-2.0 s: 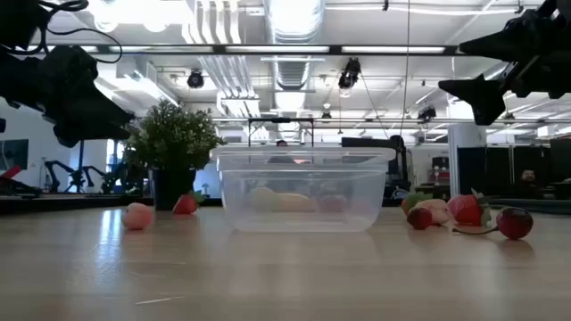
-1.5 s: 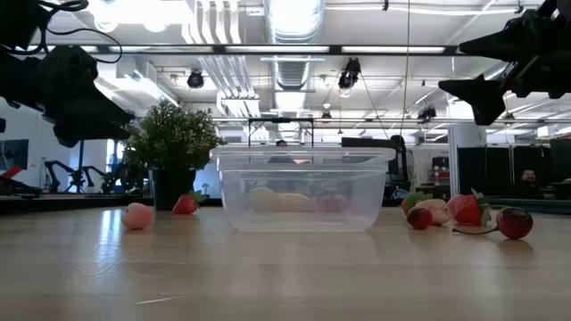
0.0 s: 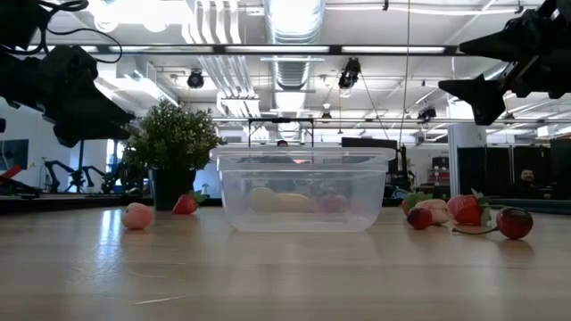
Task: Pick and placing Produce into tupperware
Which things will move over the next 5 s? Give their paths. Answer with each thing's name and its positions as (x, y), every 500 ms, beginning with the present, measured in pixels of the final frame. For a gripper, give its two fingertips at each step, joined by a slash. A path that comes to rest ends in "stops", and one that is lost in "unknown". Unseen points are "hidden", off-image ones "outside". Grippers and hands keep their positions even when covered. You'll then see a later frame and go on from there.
robot's right gripper: (457, 53)/(438, 87) (457, 53)/(438, 87) (457, 53)/(438, 87) (453, 53)/(437, 87) (440, 55)/(439, 93) (448, 38)/(443, 76) (463, 5)/(451, 44) (405, 49)/(426, 75) (462, 144)/(503, 144) (448, 191)/(485, 189) (458, 212)/(485, 207)

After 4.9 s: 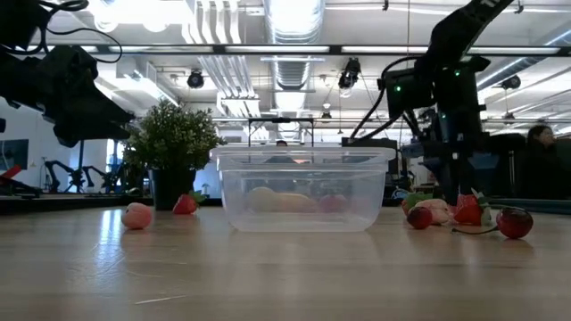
pink peach: (460, 208) (460, 208) (458, 198) (394, 117) (349, 164) (274, 203) (250, 206) stops
robot's left gripper: (127, 139)/(127, 128) (127, 139)/(127, 128) (127, 139)/(127, 128) (127, 139)/(127, 128) (127, 139)/(127, 128) (127, 139)/(127, 128) (130, 135)/(128, 130) (142, 114)/(140, 123) (149, 73)/(152, 73) (148, 68)/(149, 41) (141, 61)/(144, 36)
robot's right gripper: (455, 208)/(484, 203) (461, 216)/(478, 212) (458, 210)/(468, 209) (382, 106)/(388, 118) (344, 130)/(346, 144) (344, 113)/(350, 126) (386, 119)/(394, 127) (393, 115)/(405, 122) (387, 114)/(399, 122) (386, 114)/(398, 122) (376, 112)/(388, 121)

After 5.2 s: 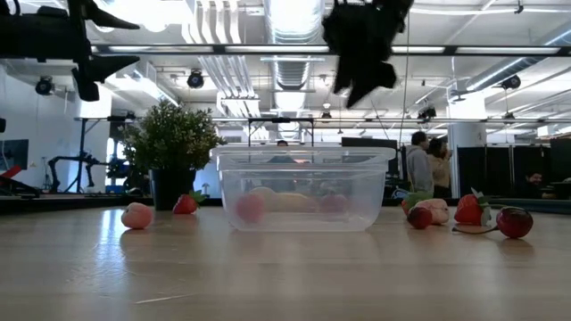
red strawberry: (186, 204) (186, 204) (186, 204) (186, 204) (186, 204) (186, 204) (191, 197) (202, 180) (236, 86) (287, 129) (303, 209)
robot's left gripper: (143, 58)/(144, 32) (162, 80)/(166, 54) (165, 108)/(165, 100) (160, 163)/(159, 165) (180, 175)/(185, 175) (189, 191)/(195, 192) (191, 204)/(196, 204) (202, 192)/(205, 191) (243, 93)/(244, 81) (291, 138)/(299, 117) (265, 94)/(275, 62)
robot's right gripper: (330, 91)/(341, 105) (330, 41)/(339, 58) (378, 27)/(391, 44) (383, 56)/(397, 71) (384, 47)/(396, 62) (386, 46)/(397, 61) (386, 46)/(397, 60) (386, 46)/(397, 61) (388, 46)/(398, 62) (396, 39)/(403, 58) (473, 91)/(473, 103)

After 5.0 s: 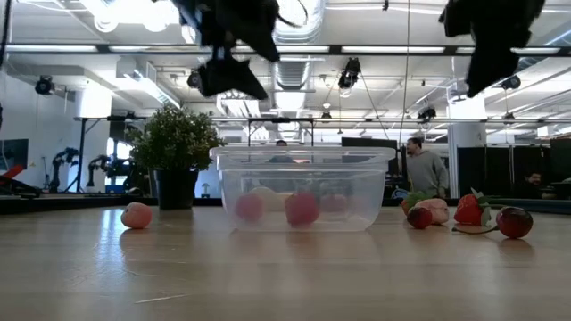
bright red cherry: hidden hidden hidden hidden hidden (409, 166) (395, 160) (383, 211) (393, 209) (392, 209) (388, 208)
pale pink peach: (433, 212) (433, 212) (433, 212) (433, 212) (433, 212) (433, 212) (436, 212) (449, 213) stops
robot's left gripper: (265, 94)/(275, 62) (243, 36)/outside (238, 25)/outside (235, 15)/outside (235, 17)/outside (228, 28)/outside (204, 50)/(215, 20) (174, 86)/(184, 65) (170, 99)/(180, 79) (171, 101)/(181, 83) (177, 100)/(189, 87)
robot's right gripper: (473, 91)/(473, 103) (453, 177)/(462, 180) (421, 196)/(433, 195) (426, 215)/(432, 212) (421, 214)/(425, 212) (395, 124)/(397, 133) (348, 122)/(349, 141) (402, 140)/(398, 150) (398, 200)/(396, 200) (399, 206)/(398, 203) (396, 211)/(390, 207)

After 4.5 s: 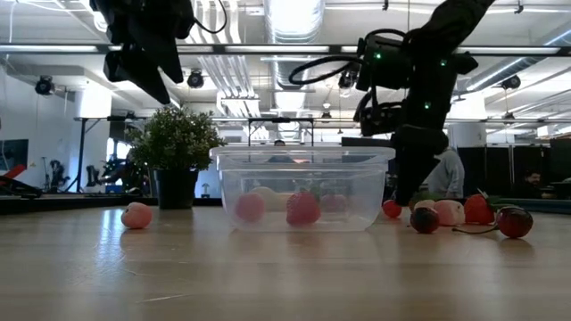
bright red cherry: (392, 209) (388, 208) (385, 208) (382, 208) hidden hidden hidden hidden hidden hidden (351, 164)
robot's left gripper: (171, 101)/(181, 83) (177, 100)/(189, 87) (178, 100)/(190, 88) (178, 100)/(190, 88) (178, 100)/(190, 88) (178, 100)/(190, 88) (177, 101)/(189, 89) (177, 101)/(189, 89) (178, 100)/(190, 89) (179, 100)/(191, 88) (154, 122)/(160, 114)
robot's right gripper: (399, 206)/(398, 203) (396, 211)/(390, 207) (393, 217)/(388, 212) (391, 215)/(389, 213) (382, 213)/(381, 210) (373, 216)/(372, 212) (371, 219)/(370, 216) (362, 208)/(362, 205) (359, 146)/(360, 147) (344, 122)/(343, 129) (317, 117)/(323, 134)

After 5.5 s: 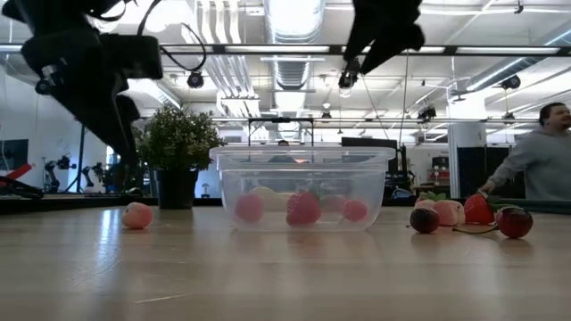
small pink peach: (137, 216) (137, 216) (137, 216) (138, 216) (136, 212) (161, 165) (229, 121) (281, 164) (333, 207) stops
robot's left gripper: (137, 162)/(127, 155) (134, 164)/(117, 152) (141, 197)/(123, 192) (152, 222)/(137, 228) (149, 225)/(141, 228) (164, 155)/(160, 154) (249, 123)/(245, 121) (255, 132)/(250, 125) (211, 88)/(210, 71) (185, 115)/(182, 105) (185, 120)/(182, 112)
robot's right gripper: (350, 61)/(364, 72) (405, 66)/(416, 73) (431, 101)/(443, 106) (436, 105)/(447, 110) (436, 106)/(448, 110) (436, 106)/(448, 111) (437, 106)/(448, 111) (480, 127)/(484, 133) (485, 166)/(476, 168) (487, 187)/(474, 189) (485, 221)/(471, 216)

